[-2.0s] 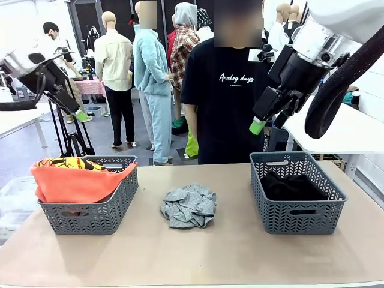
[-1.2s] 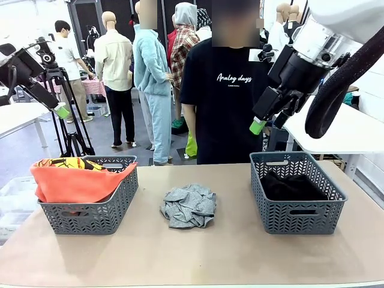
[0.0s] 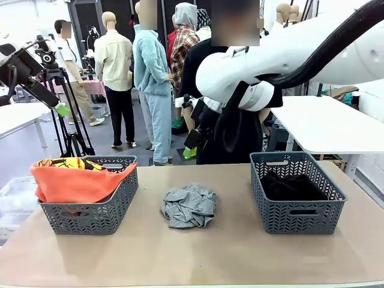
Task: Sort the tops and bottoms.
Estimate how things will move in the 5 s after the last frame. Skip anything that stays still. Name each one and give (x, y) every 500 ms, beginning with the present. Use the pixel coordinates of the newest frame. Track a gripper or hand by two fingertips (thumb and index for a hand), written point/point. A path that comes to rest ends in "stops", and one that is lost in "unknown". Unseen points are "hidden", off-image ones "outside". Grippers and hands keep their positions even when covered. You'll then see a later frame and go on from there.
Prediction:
gray garment: (189, 206) (189, 206) (189, 206) (189, 206) (189, 207) (189, 208) (189, 208) (188, 208) (190, 181) (204, 166) (201, 161)
robot's right gripper: (200, 148)/(186, 156) (200, 155)/(186, 162) (186, 189)/(174, 197) (186, 190)/(175, 200) (187, 196)/(177, 208) (189, 198)/(179, 210) (188, 203)/(184, 208) (185, 204)/(185, 205) (194, 154)/(193, 154) (206, 124)/(204, 124) (194, 114)/(193, 115)

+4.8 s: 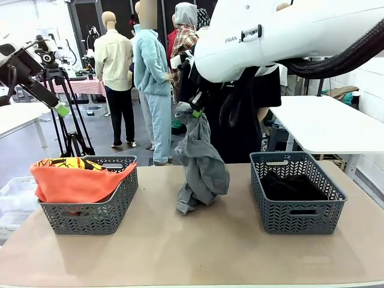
gray garment: (201, 161) (200, 160) (200, 160) (200, 160) (200, 160) (200, 160) (200, 160) (200, 160) (199, 157) (190, 142) (148, 108)
hand on the left: outside outside outside (144, 148)/(136, 151) (124, 131)/(114, 134) (111, 125)/(100, 133) (112, 130)/(102, 139) (113, 130)/(104, 139) (114, 130)/(105, 138) (115, 130)/(106, 136) (112, 125)/(104, 132)
robot's left gripper: (67, 113)/(56, 106) (67, 114)/(56, 106) (67, 114)/(56, 106) (67, 114)/(56, 106) (67, 114)/(56, 106) (67, 114)/(56, 106) (67, 114)/(56, 106) (64, 110)/(54, 102) (37, 99)/(27, 90) (25, 97)/(14, 89) (29, 99)/(18, 90)
robot's right gripper: (198, 116)/(197, 117) (195, 115)/(194, 115) (195, 115)/(194, 115) (195, 115)/(194, 116) (195, 115)/(194, 116) (195, 115)/(194, 116) (195, 115)/(194, 116) (195, 115)/(195, 116) (196, 115)/(195, 116) (180, 88)/(180, 89) (142, 48)/(141, 48)

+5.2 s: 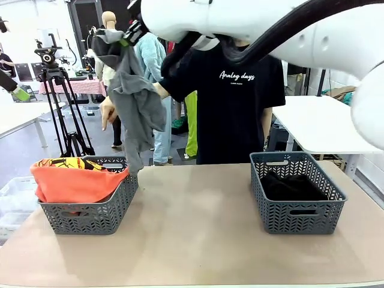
gray garment: (131, 95) (110, 92) (104, 96) (97, 115) (84, 145) (83, 163) (86, 171) (87, 173) stops
hand on the left: (112, 123)/(104, 130) (129, 128)/(123, 136) (169, 145)/(164, 152) (194, 162)/(190, 167) outside outside outside outside outside outside outside
robot's right gripper: (125, 43)/(125, 44) (96, 39)/(95, 40) (100, 34)/(99, 35) (87, 67)/(87, 68) (67, 118)/(66, 119) (73, 155)/(72, 156) (78, 180)/(78, 180) (83, 174)/(79, 177) (91, 153)/(81, 159) (96, 144)/(85, 151) (96, 145)/(85, 153)

